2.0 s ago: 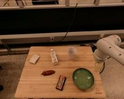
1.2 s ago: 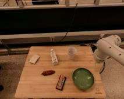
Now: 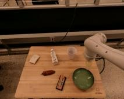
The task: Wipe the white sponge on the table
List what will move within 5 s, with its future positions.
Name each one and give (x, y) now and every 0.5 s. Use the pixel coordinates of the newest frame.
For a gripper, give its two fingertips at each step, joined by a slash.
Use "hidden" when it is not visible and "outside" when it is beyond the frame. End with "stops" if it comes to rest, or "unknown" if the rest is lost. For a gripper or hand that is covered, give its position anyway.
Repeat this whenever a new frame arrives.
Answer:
robot's right gripper: (87, 70)/(83, 56) (83, 68)/(78, 55) (77, 67)/(72, 54) (72, 65)/(66, 54) (67, 64)/(61, 53) (63, 62)/(56, 52) (60, 61)/(52, 51) (59, 59)/(50, 51) (57, 58)/(48, 50) (56, 57)/(46, 50) (54, 57)/(44, 50)

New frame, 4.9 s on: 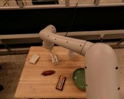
robot's right gripper: (54, 57)/(44, 50) (52, 57)/(42, 51) (50, 58)/(40, 52) (47, 59)/(38, 52) (45, 59)/(36, 53) (44, 60)/(35, 54) (43, 60)/(34, 55) (43, 61)/(34, 55) (43, 61)/(33, 56) (43, 61)/(33, 56) (41, 61)/(36, 58)

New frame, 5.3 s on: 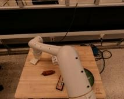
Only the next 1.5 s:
white sponge: (35, 60) (34, 65) (37, 67) (38, 68)
robot's right gripper: (39, 60)/(37, 59) (37, 64)/(36, 64) (39, 66)/(38, 66) (41, 67)/(40, 67)

